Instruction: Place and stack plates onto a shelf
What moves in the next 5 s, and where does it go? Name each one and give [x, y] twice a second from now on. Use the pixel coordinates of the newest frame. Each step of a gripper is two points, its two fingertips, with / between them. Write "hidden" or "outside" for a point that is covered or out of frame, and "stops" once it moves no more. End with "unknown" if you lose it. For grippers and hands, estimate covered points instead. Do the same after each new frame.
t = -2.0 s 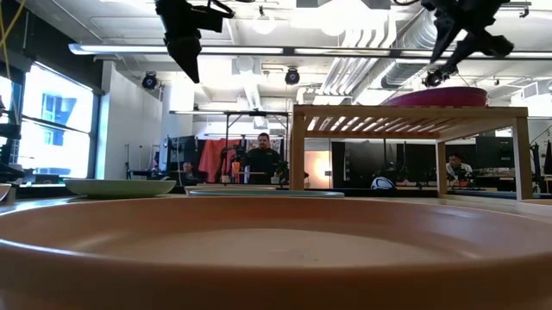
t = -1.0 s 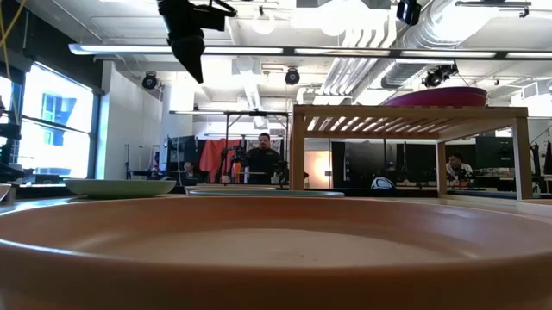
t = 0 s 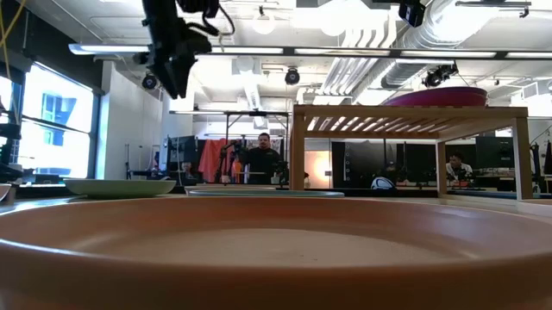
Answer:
green plate: [120, 188] [120, 188] [120, 188] [120, 188] [120, 188] [112, 188] [114, 177] [138, 142] [193, 86] [220, 47] [225, 27]
robot's left gripper: [176, 99]/[183, 98] [155, 137]/[163, 137] [148, 158]/[156, 159] [141, 178]/[149, 178] [128, 186]/[135, 188] [126, 189]/[129, 189] [137, 177]/[137, 177] [154, 130]/[154, 130] [183, 73]/[183, 73] [198, 31]/[198, 31] [184, 12]/[184, 12]

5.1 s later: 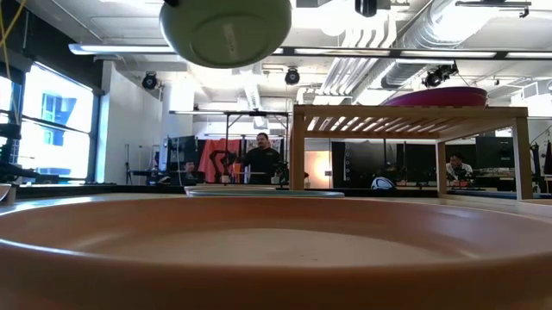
green plate: [225, 23] [221, 13] [232, 19] [244, 22] [256, 25] [262, 32] [260, 40] [266, 39] [296, 37] [331, 38] [381, 53]
robot's left gripper: [179, 8]/[179, 8] outside [164, 15]/[164, 15] [181, 30]/[181, 30] [199, 29]/[199, 29] [202, 28]/[200, 28] [201, 28]/[198, 29] [205, 27]/[191, 29] [198, 27]/[184, 28] [206, 31]/[196, 35] [210, 55]/[205, 59]
robot's right gripper: outside outside/[312, 12] [304, 5]/[311, 21] [318, 33]/[327, 47] [317, 39]/[326, 52] [319, 55]/[320, 56] [316, 69]/[316, 69] [316, 69]/[316, 69] [331, 68]/[331, 68] [375, 53]/[375, 53] [423, 57]/[423, 57]

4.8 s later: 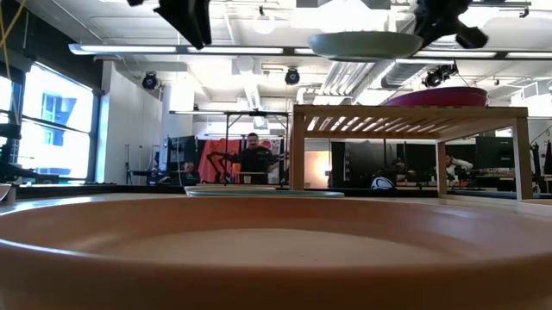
green plate: [366, 46] [405, 63] [419, 69] [431, 77] [432, 85] [431, 87] [433, 88] [434, 90] stops
robot's left gripper: [209, 45]/[203, 49] [210, 67]/[208, 71] [203, 80]/[202, 83] [200, 83]/[200, 86] [200, 83]/[200, 86] [201, 83]/[200, 85] [201, 83]/[201, 86] [201, 83]/[201, 86] [198, 91]/[197, 90] [181, 98]/[179, 97] [175, 97]/[174, 94]
robot's right gripper: [406, 55]/[406, 55] [446, 64]/[446, 64] [462, 67]/[462, 67] [477, 71]/[477, 71] [477, 81]/[477, 81] [475, 82]/[476, 82] [469, 80]/[483, 83] [471, 69]/[486, 73] [442, 51]/[454, 58] [390, 28]/[400, 38] [337, 12]/[346, 27]

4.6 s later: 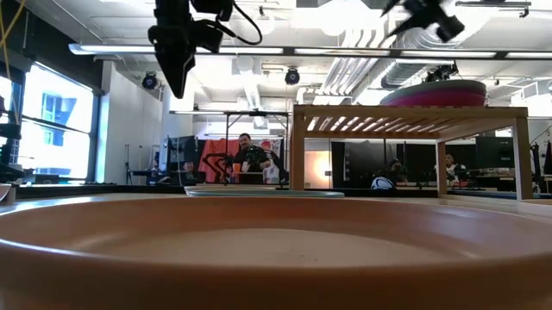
peach plate: [3, 192] [3, 192] [3, 192] [3, 192] [3, 192] [3, 192] [3, 192] [3, 192] [4, 192] [7, 195] [19, 181]
robot's left gripper: [180, 99]/[178, 97] [170, 96]/[168, 92] [155, 85]/[155, 80] [128, 67]/[134, 62] [90, 44]/[95, 36] outside outside outside outside outside outside
robot's right gripper: [376, 24]/[384, 35] [335, 13]/[345, 28] [341, 7]/[349, 26] [347, 1]/[353, 22] [351, 0]/[356, 22] [352, 1]/[357, 23] [351, 4]/[355, 25] [352, 11]/[357, 31] stops

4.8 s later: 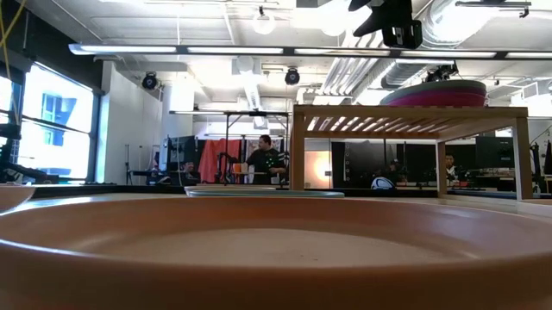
peach plate: [10, 197] [33, 157] [55, 116] [90, 90] [144, 84] [198, 78] [239, 67] [257, 62] [264, 63] [269, 58] [271, 60]
robot's left gripper: outside outside outside [29, 70]/[29, 70] [117, 82]/[117, 82] [158, 84]/[158, 84] [191, 73]/[191, 73] [215, 71]/[215, 71] [215, 75]/[215, 75] [221, 72]/[221, 72] [221, 71]/[221, 71]
robot's right gripper: [354, 13]/[358, 32] [352, 15]/[357, 34] [350, 16]/[355, 35] [328, 8]/[333, 26] outside outside outside [322, 20]/[330, 31] [310, 44]/[319, 54] [307, 55]/[316, 64] [315, 63]/[316, 63]

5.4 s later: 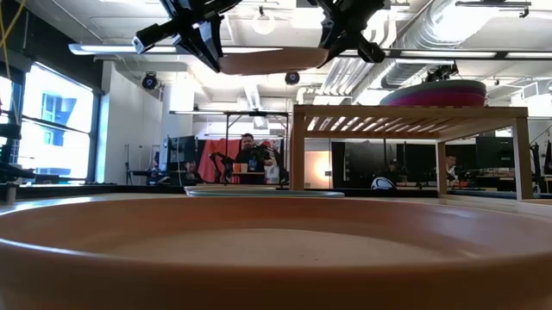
peach plate: [273, 61] [275, 57] [288, 50] [311, 41] [368, 40] [416, 37] [428, 53] [430, 63] [430, 71] [431, 82] [431, 84]
robot's left gripper: [224, 70]/[221, 72] [231, 65]/[224, 71] [231, 61]/[225, 67] [226, 68]/[222, 73] [225, 74]/[221, 78] [229, 78]/[226, 82] stops
robot's right gripper: [316, 63]/[316, 63] [318, 65]/[318, 65] [328, 59]/[328, 59] [348, 53]/[348, 53] [405, 46]/[405, 46] [460, 33]/[460, 33] [467, 55]/[467, 55] [474, 69]/[474, 69] [478, 74]/[478, 74] [472, 81]/[472, 81] [472, 80]/[476, 81]

